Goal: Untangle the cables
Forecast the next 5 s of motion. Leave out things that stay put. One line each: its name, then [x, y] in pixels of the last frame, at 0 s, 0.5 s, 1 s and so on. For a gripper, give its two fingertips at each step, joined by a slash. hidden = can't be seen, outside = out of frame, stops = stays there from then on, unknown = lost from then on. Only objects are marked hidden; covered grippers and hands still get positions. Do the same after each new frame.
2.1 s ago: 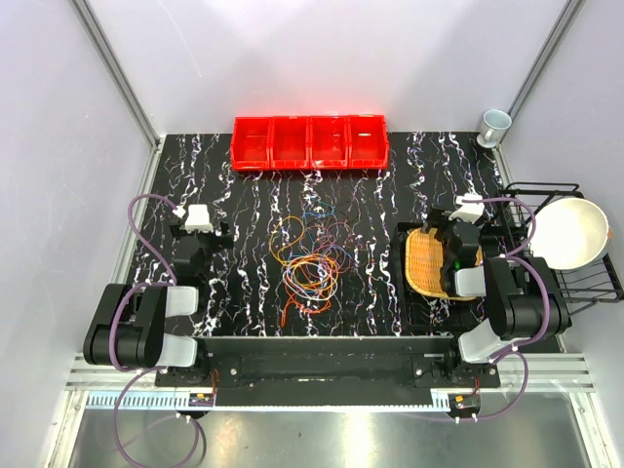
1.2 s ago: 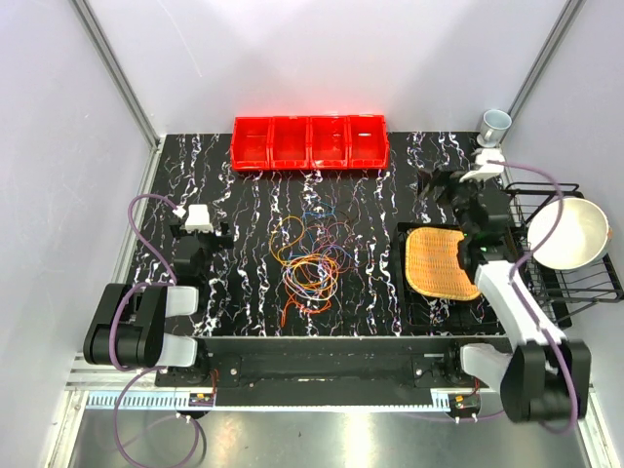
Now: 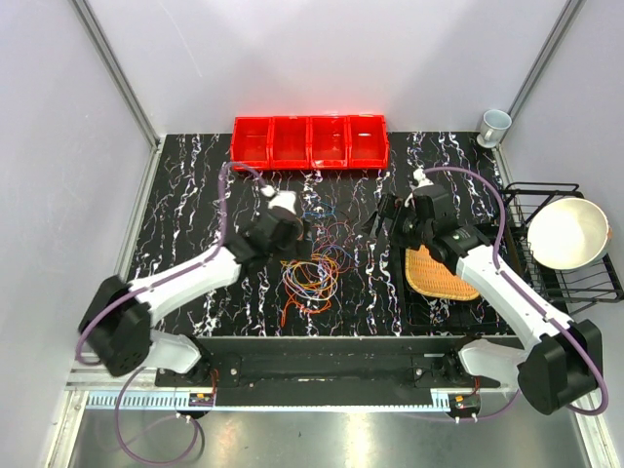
pink cable: [329, 245] [329, 245] [330, 227] [317, 156] [317, 220] [319, 235] [318, 245] [318, 246] [316, 250] stops
left gripper: [306, 227]/[304, 254] [336, 238]/[333, 246] [347, 200]/[344, 203] [304, 150]/[302, 156] [297, 229]/[296, 234] [305, 248]/[303, 253] [305, 261]/[303, 265] [305, 265]/[303, 269] [303, 270]/[301, 274] [306, 268]/[302, 274] [308, 266]/[302, 275]
right gripper: [363, 227]/[376, 239] [368, 234]/[382, 246] [368, 236]/[382, 248] [369, 234]/[384, 246] [367, 230]/[384, 245] [358, 242]/[374, 256] [340, 249]/[356, 259] [332, 241]/[346, 250] [323, 238]/[336, 247] [316, 235]/[330, 244] [313, 237]/[325, 244]

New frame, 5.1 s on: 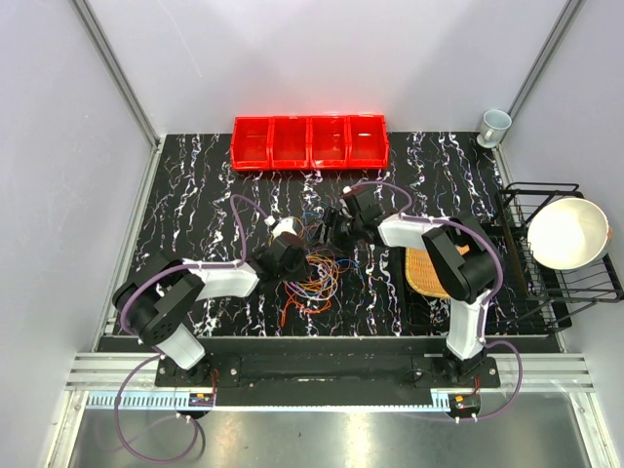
pink cable: [316, 251] [316, 251] [313, 231] [311, 212] [319, 145] [343, 103] [380, 78] [400, 88] [376, 81] [359, 81] [359, 105]
left gripper: [308, 266]/[302, 275] [309, 264]/[301, 276] [288, 243]/[288, 264] [266, 222]/[275, 252] [240, 228]/[249, 265] [232, 239]/[239, 277] [217, 245]/[225, 280] [213, 246]/[222, 281] [210, 247]/[221, 281] stops
right gripper: [313, 237]/[325, 244] [314, 240]/[318, 243] [311, 210]/[315, 213] [308, 181]/[312, 183] [320, 110]/[322, 114] [344, 71]/[346, 75] [388, 38]/[389, 43] [409, 24]/[410, 30] [386, 17]/[387, 21] [386, 22]/[387, 25] [366, 56]/[367, 60]

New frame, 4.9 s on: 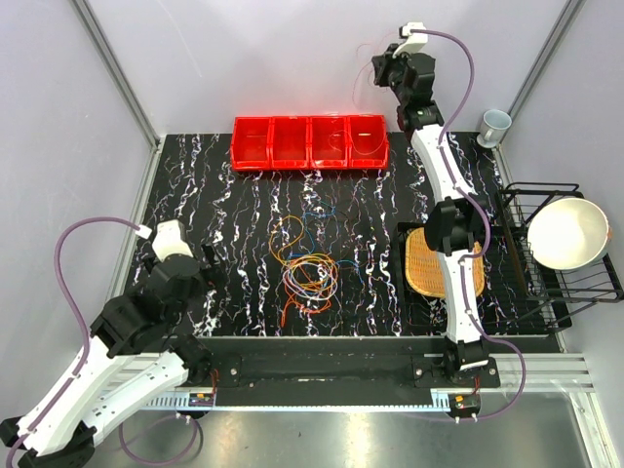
pink cable: [361, 109] [347, 86] [332, 78] [329, 100] [329, 116] [330, 131] [330, 139] [332, 138] stops
left gripper: [207, 246]/[218, 280] [208, 244]/[220, 278] [206, 244]/[218, 278] [203, 244]/[216, 278] [202, 244]/[215, 278] [201, 244]/[214, 277] [199, 244]/[214, 277] [198, 245]/[214, 278] [200, 244]/[216, 277] [225, 241]/[236, 273] [279, 246]/[278, 276]
right gripper: [371, 58]/[373, 62] [337, 43]/[338, 47] [328, 34]/[329, 38] [325, 57]/[326, 61] [326, 78]/[328, 82] [331, 103]/[334, 107] [319, 127]/[330, 135] [326, 134]/[339, 139] [348, 150]/[365, 155] [362, 211]/[379, 219] [350, 251]/[368, 257]

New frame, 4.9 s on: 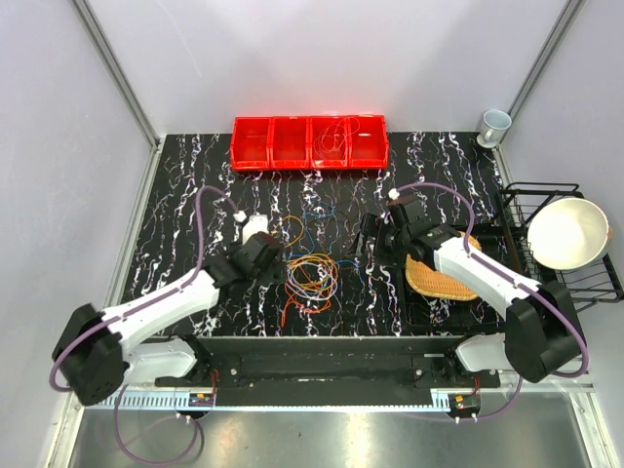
yellow cable: [303, 257] [303, 257] [303, 257] [304, 257] [298, 229] [288, 178] [284, 139] [295, 268] [310, 290] stops
left gripper: [279, 248]/[278, 278] [285, 231]/[282, 259] [278, 236]/[276, 257] [280, 247]/[278, 258] [279, 220]/[277, 226] [275, 163]/[273, 169] [254, 130]/[252, 135] [287, 233]/[285, 238] [312, 259]/[310, 263] [315, 255]/[314, 259] [313, 254]/[312, 258]
right gripper: [350, 251]/[369, 256] [349, 253]/[368, 258] [347, 254]/[365, 260] [346, 256]/[363, 261] [345, 256]/[363, 261] [346, 255]/[363, 261] [346, 254]/[364, 260] [345, 249]/[363, 256] [336, 247]/[354, 255] [343, 256]/[358, 262] [346, 261]/[359, 267]

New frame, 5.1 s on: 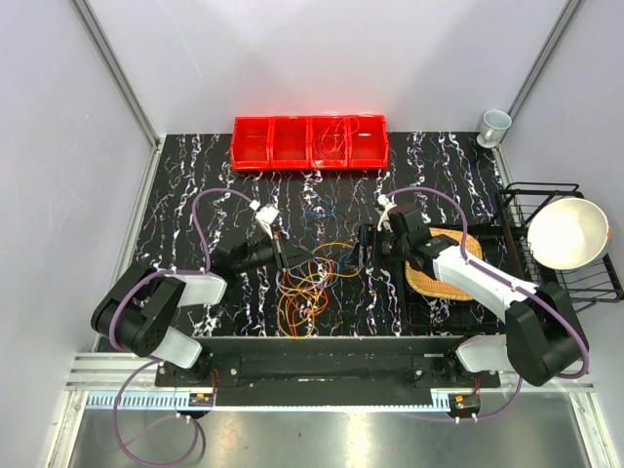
yellow cable: [310, 289] [309, 289] [318, 253] [338, 188] [373, 111] [381, 75] [369, 88] [366, 78] [373, 71] [376, 72] [375, 80]
orange cable: [307, 292] [307, 292] [308, 291] [311, 288] [316, 278] stops
left gripper: [313, 254]/[312, 258] [312, 254]/[315, 262] [312, 254]/[318, 263] [313, 254]/[321, 263] [314, 254]/[322, 263] [315, 255]/[324, 265] [316, 255]/[325, 266] [318, 254]/[326, 264] stops
right gripper: [346, 261]/[359, 267] [349, 257]/[355, 261] [349, 209]/[351, 213] [354, 129]/[356, 133] [395, 40]/[398, 44] [409, 2]/[411, 6] [386, 19]/[388, 23] [390, 4]/[391, 9] [404, 0]/[406, 3] [409, 0]/[412, 3] [401, 9]/[403, 13]

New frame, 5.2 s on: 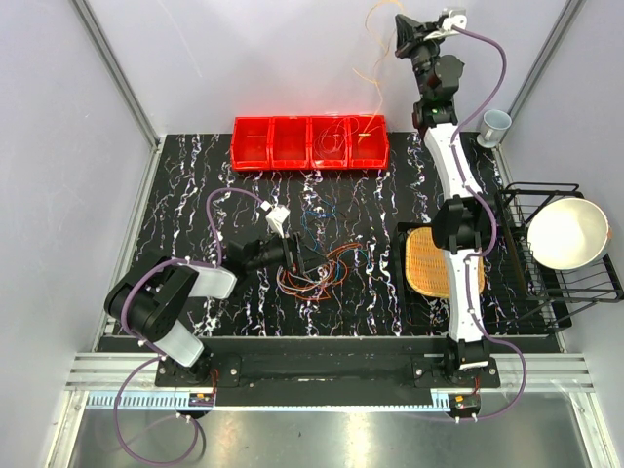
yellow cable: [373, 84] [370, 120] [370, 125] [369, 130] [368, 133] [366, 137] stops
left gripper: [320, 252]/[329, 261] [320, 252]/[329, 261] [320, 252]/[329, 261] [320, 252]/[329, 261] [320, 252]/[329, 261] [320, 252]/[329, 261] [320, 252]/[329, 261] [320, 252]/[329, 261] [315, 245]/[328, 259] [292, 225]/[307, 238] [274, 211]/[290, 222]
right gripper: [395, 15]/[397, 19] [389, 63]/[390, 67] [388, 79]/[389, 83] [384, 94]/[385, 98] [379, 113]/[381, 117] [374, 132]/[377, 136] [369, 143]/[377, 151] [377, 124]/[391, 136] [375, 161]/[392, 171] [372, 184]/[388, 193] [370, 193]/[386, 202]

